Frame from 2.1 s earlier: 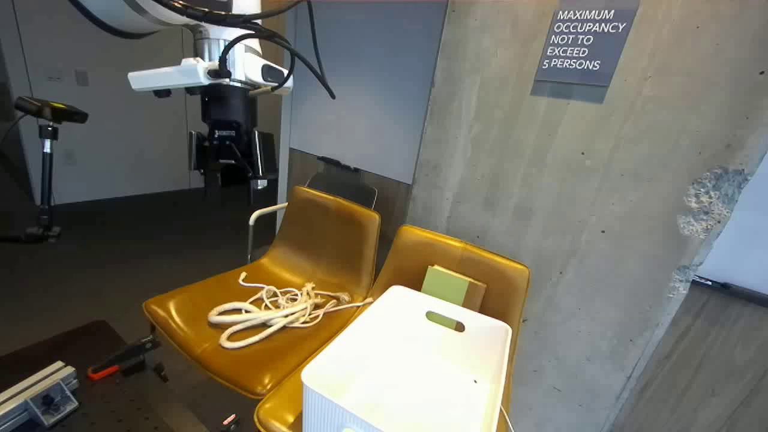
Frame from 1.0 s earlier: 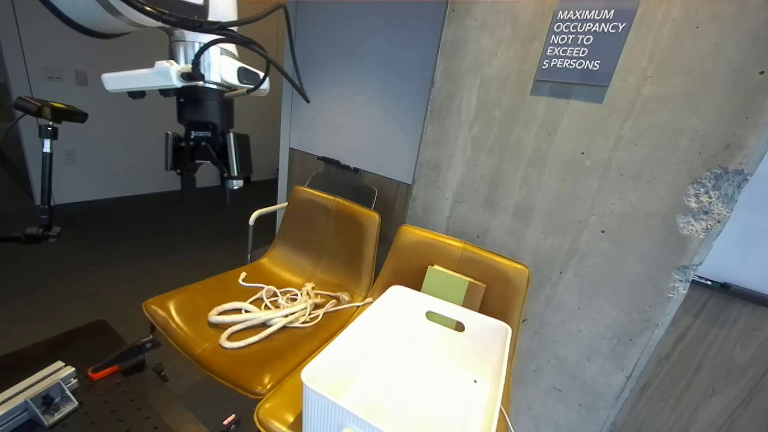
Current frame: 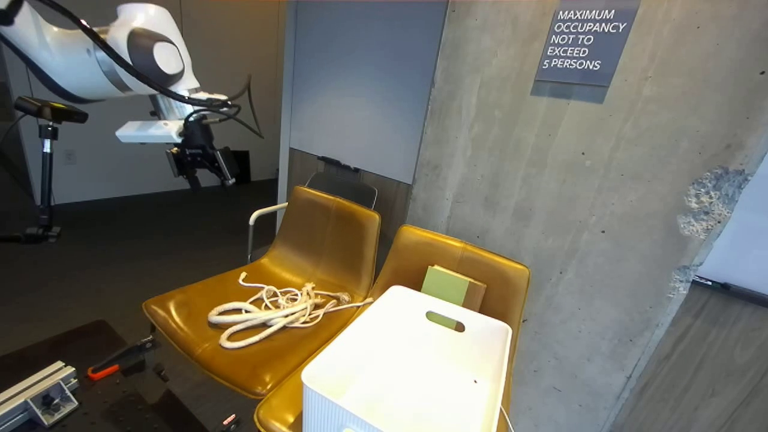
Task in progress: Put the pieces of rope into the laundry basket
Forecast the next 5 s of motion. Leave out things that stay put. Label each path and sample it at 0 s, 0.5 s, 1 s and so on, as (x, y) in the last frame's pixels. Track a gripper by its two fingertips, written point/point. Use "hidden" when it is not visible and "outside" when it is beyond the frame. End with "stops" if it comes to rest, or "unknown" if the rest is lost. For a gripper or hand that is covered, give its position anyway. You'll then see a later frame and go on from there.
thick white rope: (259, 320) (259, 320) (259, 320) (259, 320) (260, 320) (264, 318) (268, 317) (314, 286) (351, 235) (410, 192) (458, 179)
thin white rope: (301, 301) (301, 301) (301, 301) (301, 301) (301, 301) (302, 301) (302, 301) (335, 291) (352, 268) (386, 247) (423, 233)
gripper: (232, 191)/(201, 190) (254, 251)/(225, 251) (290, 280)/(263, 282) (316, 297)/(291, 300) (319, 314)/(295, 317) (309, 313)/(298, 314) (322, 304)/(322, 304) (346, 255)/(346, 255) (375, 189)/(375, 189) (444, 120)/(444, 120) (530, 105)/(530, 105)

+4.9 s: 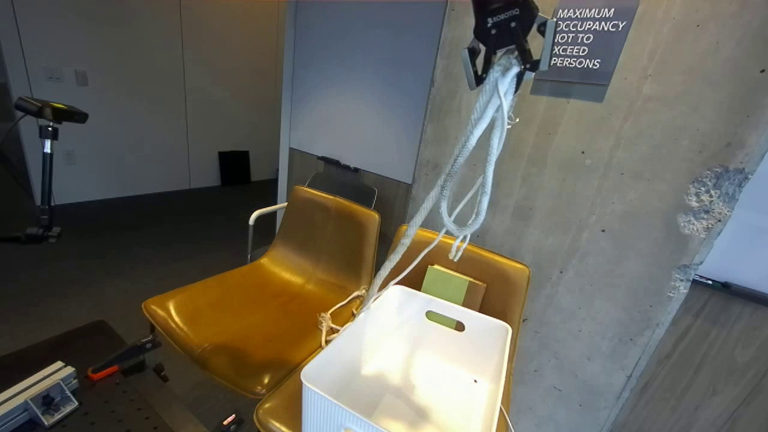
thick white rope: (454, 178) (484, 188) (467, 240) (447, 295) (436, 338) (427, 377) (427, 385) stops
thin white rope: (419, 233) (449, 234) (435, 269) (417, 306) (407, 337) (402, 359) stops
gripper: (519, 101)/(519, 101) (571, 111)/(571, 111) (501, 162)/(501, 162) (492, 239)/(492, 239) (485, 281)/(478, 281) (478, 278)/(444, 279) (443, 245)/(400, 253) (366, 227)/(328, 241) (315, 226)/(285, 245) (315, 261)/(299, 285) (336, 292)/(329, 317)

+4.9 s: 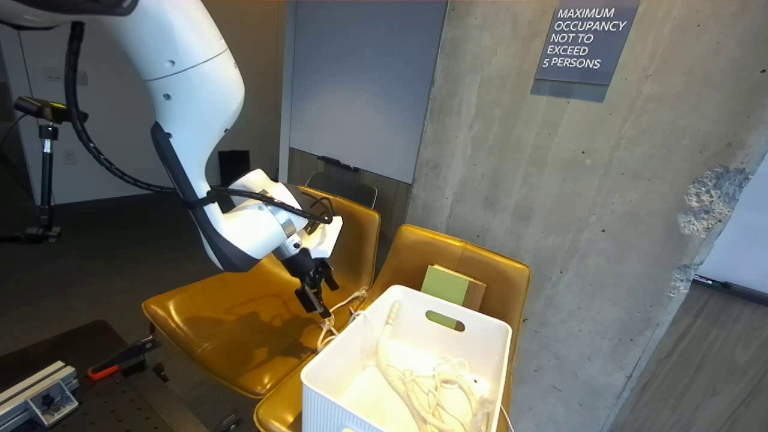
thin white rope: (402, 362) (402, 362) (402, 362) (402, 362) (402, 359) (404, 347) (406, 329) (436, 311) (492, 296) (472, 302) (444, 336)
gripper: (336, 287)/(329, 312) (338, 315)/(334, 343) (342, 327)/(336, 355) (339, 343)/(334, 361) (338, 332)/(337, 334) (338, 267)/(337, 268) (388, 214)/(387, 215) (483, 198)/(482, 199) (566, 124)/(564, 125) (536, 138)/(534, 139) (470, 216)/(467, 217)

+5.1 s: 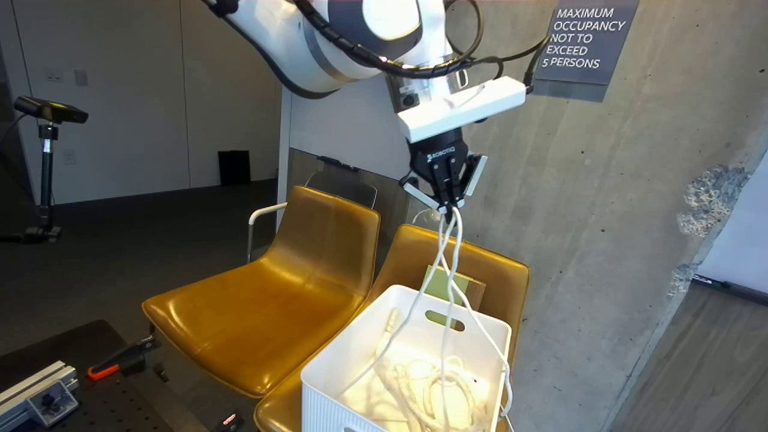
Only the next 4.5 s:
thin white rope: (440, 341) (410, 331) (380, 320) (390, 334) (411, 352) (423, 378) (415, 391) stops
gripper: (457, 223)/(455, 224) (385, 179)/(383, 180) (370, 162)/(368, 163) (395, 195)/(393, 195) (438, 231)/(436, 232) (447, 282)/(433, 287) (427, 266)/(387, 274) (373, 235)/(323, 230) (323, 225)/(271, 218) (315, 215)/(263, 211)

